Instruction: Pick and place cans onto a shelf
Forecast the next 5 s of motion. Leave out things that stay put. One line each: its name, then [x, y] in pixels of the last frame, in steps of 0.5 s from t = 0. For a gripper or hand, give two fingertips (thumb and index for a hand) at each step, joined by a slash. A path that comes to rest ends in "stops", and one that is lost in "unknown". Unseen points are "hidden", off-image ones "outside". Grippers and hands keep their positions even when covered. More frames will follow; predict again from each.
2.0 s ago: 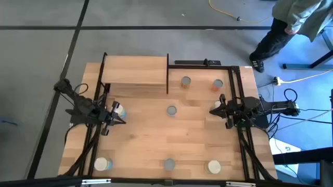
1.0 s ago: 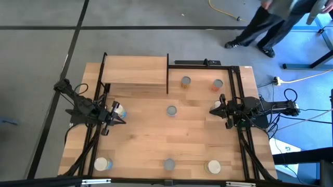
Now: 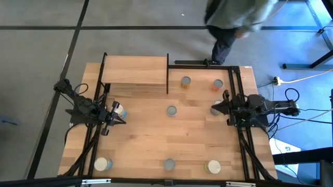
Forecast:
hand on the left: [236, 35]/[238, 37] [180, 37]/[183, 40] [125, 40]/[127, 43] [53, 49]/[55, 53] outside outside outside outside outside outside outside
robot's left gripper: [126, 124]/[126, 124] [126, 124]/[126, 124] [126, 119]/[126, 119] [125, 109]/[125, 109] stops
robot's right gripper: [212, 106]/[212, 105] [216, 93]/[216, 93] [221, 94]/[221, 94] [227, 104]/[227, 104] [226, 110]/[227, 108] [218, 110]/[221, 108] [214, 111]/[216, 109] [214, 109]/[217, 107] [214, 109]/[217, 107] [216, 110]/[218, 108] [217, 108]/[217, 108]

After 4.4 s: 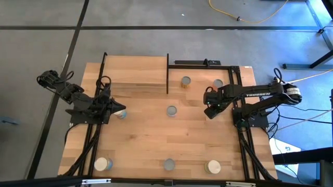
cream and blue can: hidden hidden hidden hidden hidden [174, 89] [167, 97] [160, 104] [157, 107] stops
robot's right gripper: [216, 110]/[218, 108] [217, 108]/[217, 108] [214, 105]/[214, 105] [212, 97]/[212, 97] [192, 88]/[192, 88] [173, 90]/[173, 90] [161, 99]/[161, 99] [160, 109]/[160, 109] [157, 109]/[157, 109] [156, 109]/[156, 108] [159, 101]/[159, 100]

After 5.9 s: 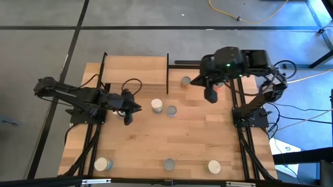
robot's left gripper: [142, 107]/[143, 109] [155, 107]/[154, 109] [157, 110]/[156, 112] [157, 106]/[157, 108] [157, 108]/[157, 110] [159, 108]/[158, 110] [158, 106]/[158, 108] stops
robot's right gripper: [191, 84]/[191, 83] [204, 76]/[204, 75] [207, 78]/[207, 77] stops

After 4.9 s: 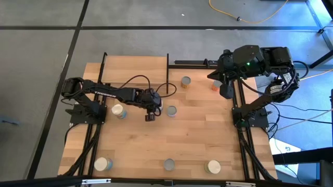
cream and blue can: [157, 106] [157, 106] [156, 104] [153, 99] [144, 85] [127, 66] [116, 58] [113, 58] stops
robot's left gripper: [158, 106]/[158, 108] [158, 106]/[158, 106] [155, 106]/[155, 107] [154, 100]/[154, 100] [145, 79]/[145, 79] [130, 61]/[130, 61] [118, 52]/[118, 52] [120, 57]/[120, 57] stops

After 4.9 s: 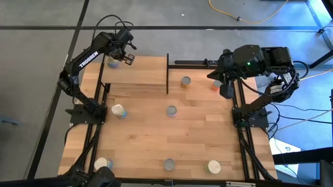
robot's left gripper: [120, 57]/[120, 57] [119, 56]/[119, 56] [119, 56]/[120, 57] [123, 52]/[125, 53] [125, 62]/[125, 62] [122, 62]/[122, 62] [119, 61]/[119, 61] [116, 58]/[116, 58] [123, 60]/[123, 60] [130, 78]/[130, 78] [122, 94]/[122, 95]

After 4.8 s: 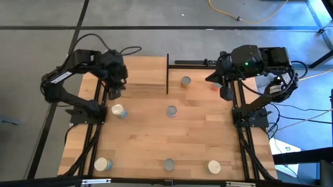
light blue can with white lid: [119, 111] [119, 111] [119, 111] [119, 111] [119, 111] [119, 111] [119, 111] [119, 111] [119, 111] [120, 111] [119, 103]
robot's left gripper: [125, 90]/[125, 90] [119, 98]/[120, 100] [119, 108]/[121, 109] [121, 110]/[123, 112] [120, 111]/[122, 113] [122, 110]/[124, 112] [123, 110]/[125, 112] [123, 111]/[125, 112] [122, 112]/[122, 112] [123, 113]/[123, 113] [119, 104]/[119, 104]

